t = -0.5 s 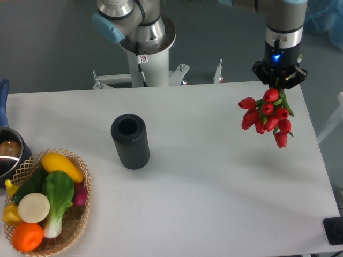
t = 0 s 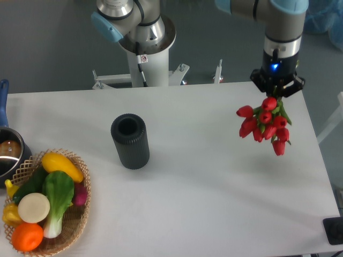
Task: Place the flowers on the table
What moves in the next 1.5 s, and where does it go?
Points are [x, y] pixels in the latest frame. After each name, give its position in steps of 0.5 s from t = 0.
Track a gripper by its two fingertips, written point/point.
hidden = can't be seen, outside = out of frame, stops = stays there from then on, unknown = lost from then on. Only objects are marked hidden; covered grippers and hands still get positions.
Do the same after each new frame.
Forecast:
bouquet of red tulips: [266, 119] [254, 148] [240, 173] [235, 187]
gripper: [274, 102]/[274, 102] [261, 132]/[261, 132] [246, 155]/[246, 155] [253, 165]/[236, 160]

